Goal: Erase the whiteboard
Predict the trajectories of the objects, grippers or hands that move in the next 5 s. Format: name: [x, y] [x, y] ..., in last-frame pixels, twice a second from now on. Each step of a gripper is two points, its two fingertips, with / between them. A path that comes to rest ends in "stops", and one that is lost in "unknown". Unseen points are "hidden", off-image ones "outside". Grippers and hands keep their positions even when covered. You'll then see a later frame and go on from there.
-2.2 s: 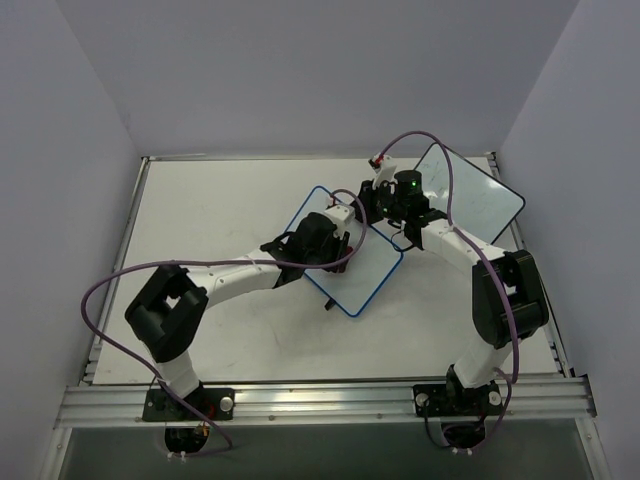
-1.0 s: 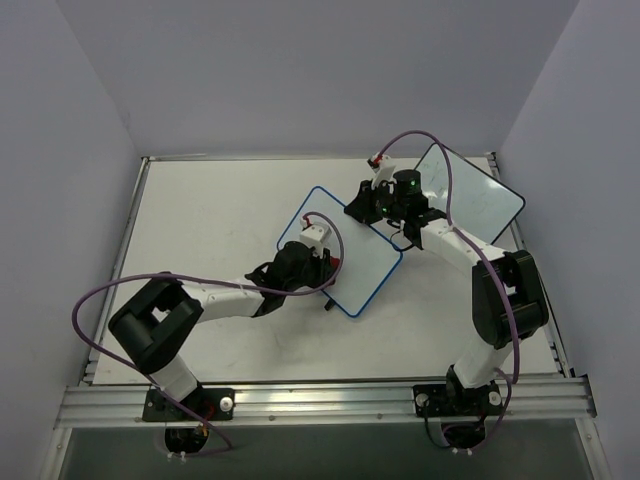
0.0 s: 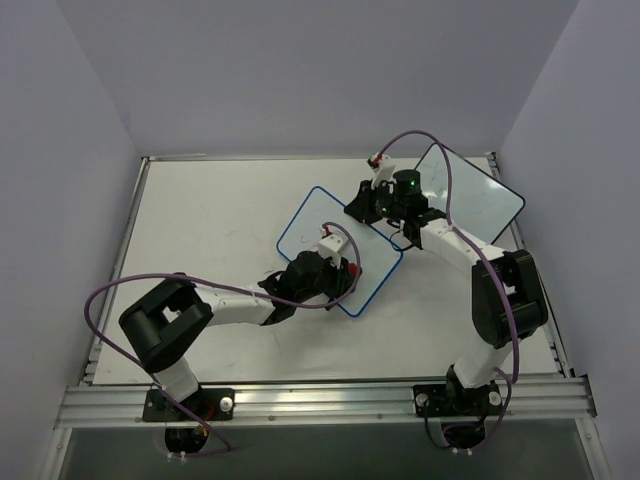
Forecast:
red bone-shaped eraser: [351, 275] [323, 263] [316, 261] [325, 258] [332, 254] [315, 245] [304, 243] [312, 251] [324, 252] [307, 246] [315, 247]
robot's left gripper: [349, 274]/[355, 278] [319, 260]/[326, 262] [314, 259]/[321, 261] [337, 267]/[343, 270] [328, 251]/[334, 253] [309, 241]/[315, 242] [300, 240]/[307, 240] [316, 253]/[323, 255] [324, 251]/[330, 254] [300, 244]/[307, 245] [308, 244]/[315, 246]

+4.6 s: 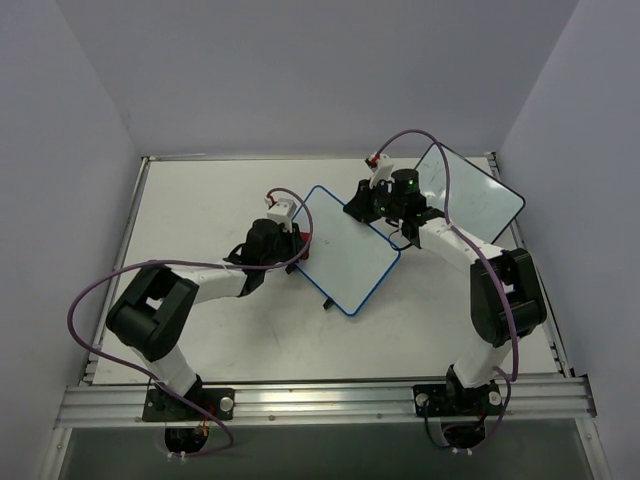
red bone-shaped eraser: [303, 245] [320, 248] [332, 253] [303, 242] [308, 243] [327, 246] [298, 235] [292, 237] [309, 243] [323, 248] [309, 249]
robot's left gripper: [301, 243]/[307, 245] [318, 246]/[324, 248] [328, 250]/[335, 253] [296, 240]/[302, 241] [306, 242]/[313, 244] [324, 242]/[331, 245] [291, 234]/[298, 234] [286, 236]/[292, 235] [314, 241]/[321, 242] [324, 245]/[331, 247] [299, 245]/[305, 246]

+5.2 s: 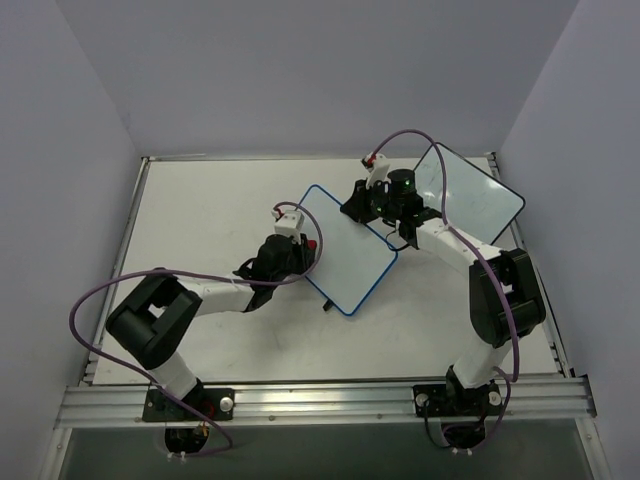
red bone-shaped eraser: [309, 253] [347, 273] [373, 287] [356, 276] [331, 257] [324, 253] [316, 249] [277, 236] [230, 216] [209, 208] [210, 211]
robot's left gripper: [307, 251]/[314, 253] [351, 270]/[358, 273] [373, 285]/[379, 290] [356, 276]/[363, 280] [324, 254]/[331, 256] [319, 252]/[327, 254] [312, 247]/[319, 249] [282, 237]/[289, 237] [226, 210]/[232, 206] [201, 214]/[215, 203] [199, 213]/[217, 201]
robot's right gripper: [341, 209]/[344, 208] [342, 209]/[344, 208] [337, 210]/[339, 209] [336, 210]/[339, 209] [336, 211]/[339, 210] [332, 222]/[340, 219] [327, 226]/[348, 218] [341, 211]/[369, 204] [359, 192]/[392, 189] [361, 195]/[395, 192] [362, 197]/[396, 194]

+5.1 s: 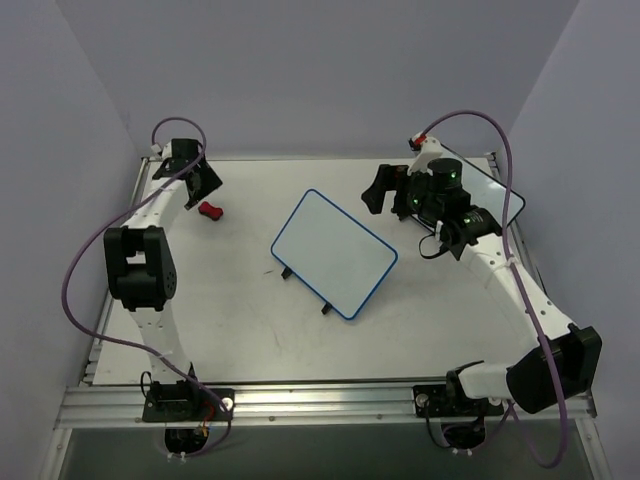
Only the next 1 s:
robot's left gripper: [197, 200]/[215, 186] [230, 189]/[257, 187] [221, 231]/[249, 237]
robot's right gripper: [364, 194]/[398, 192] [377, 190]/[413, 191] [388, 199]/[425, 201]

